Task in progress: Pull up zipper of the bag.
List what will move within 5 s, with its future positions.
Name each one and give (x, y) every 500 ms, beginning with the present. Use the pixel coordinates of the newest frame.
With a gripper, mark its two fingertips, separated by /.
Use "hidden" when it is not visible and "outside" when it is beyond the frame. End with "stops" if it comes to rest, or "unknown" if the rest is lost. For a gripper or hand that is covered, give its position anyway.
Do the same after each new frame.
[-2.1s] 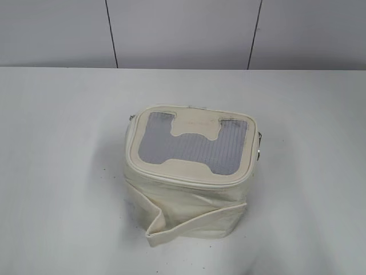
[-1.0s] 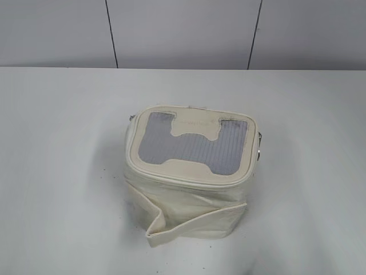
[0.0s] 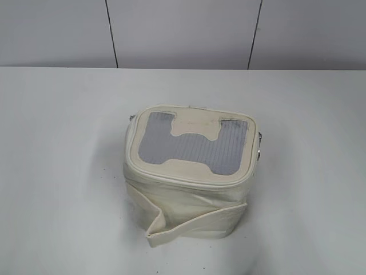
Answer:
metal ring zipper pull: (132, 119) (132, 119) (132, 119) (132, 119) (132, 119) (131, 119) (123, 123) stops
robot's left gripper: outside outside (36, 122)/(47, 121) (63, 117)/(73, 115) (75, 101)/(84, 98) (76, 103)/(85, 100) (85, 120)/(94, 120) (82, 107)/(96, 120) (99, 106)/(107, 130) (102, 103)/(107, 123) (104, 114)/(109, 135)
robot's right gripper: outside outside (267, 71)/(282, 56) (175, 63)/(186, 52) (157, 84)/(169, 74) (157, 105)/(168, 94) (161, 116)/(162, 114) stops

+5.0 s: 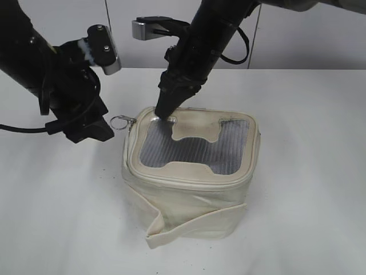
metal ring zipper pull: (122, 123) (122, 123) (126, 120) (126, 119) (120, 127) (117, 136) (113, 147) (110, 161) (113, 171) (125, 190) (166, 207)
robot's left gripper: (104, 114)/(109, 135) (111, 102)/(117, 123) (120, 113)/(124, 125) (119, 121)/(119, 121) (105, 140)/(105, 140) (107, 151)/(107, 151) (96, 151)/(96, 151) (90, 182)/(90, 182) (102, 190)/(102, 190) (100, 217)/(100, 217) (159, 240)/(159, 240)

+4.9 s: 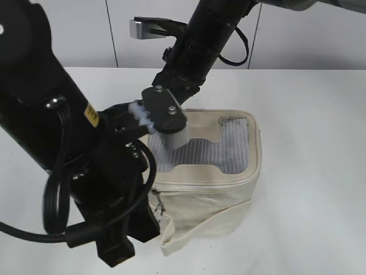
metal ring zipper pull: (157, 206) (192, 207) (205, 207) (199, 208) (195, 207) (196, 206) (195, 207) (195, 207) (196, 208) (195, 208) (192, 210)
robot's left gripper: (148, 237)/(148, 237) (192, 229)/(192, 229) (207, 226)/(207, 226) (183, 224)/(187, 232) (156, 167)/(166, 190) (129, 87)/(144, 102) (194, 79)/(206, 90) (222, 91)/(235, 101) (231, 110)/(243, 122) (240, 122)/(242, 124) (234, 121)/(236, 123)
robot's right gripper: (163, 114)/(164, 114) (162, 115)/(164, 114) (162, 114)/(163, 113) (162, 115)/(165, 113) (163, 109)/(177, 104) (212, 74)/(227, 71) (273, 77)/(290, 75) (299, 96)/(319, 95) (299, 96)/(319, 95) (299, 96)/(319, 95) (299, 133)/(308, 126)

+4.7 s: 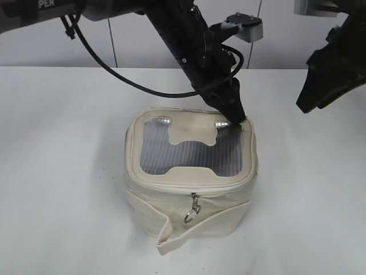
robot's right gripper: (302, 109)/(315, 106) (288, 154)/(296, 146) (281, 145)/(291, 136) (271, 148)/(277, 144) (266, 149)/(274, 140) (243, 149)/(251, 139) (245, 151)/(245, 151) (267, 166)/(267, 166) (261, 158)/(270, 149) (248, 150)/(258, 140) (234, 143)/(235, 143)

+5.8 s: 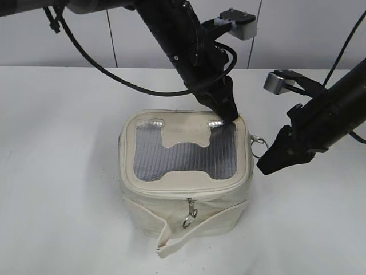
robot's right gripper: (260, 168)/(261, 168) (273, 181)/(273, 180) (266, 165)/(272, 159) (248, 148)/(258, 136) (230, 143)/(231, 142) (252, 152)/(253, 152) (258, 163)/(258, 163) (284, 126)/(289, 125) (271, 149)/(278, 149) (244, 159)/(258, 149) (233, 140)/(243, 134)

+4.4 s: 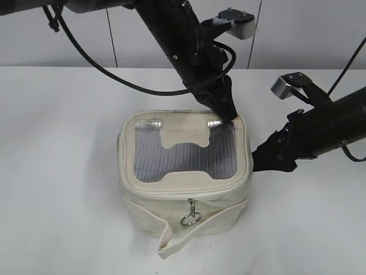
robot's right gripper: (246, 164)/(258, 154) (236, 142)/(248, 134) (237, 148)/(237, 148) (251, 153)/(251, 153) (259, 169)/(259, 169) (274, 133)/(274, 133) (299, 120)/(299, 120) (284, 133)/(286, 132) (254, 160)/(259, 153) (243, 155)/(254, 144) (233, 137)/(236, 135)

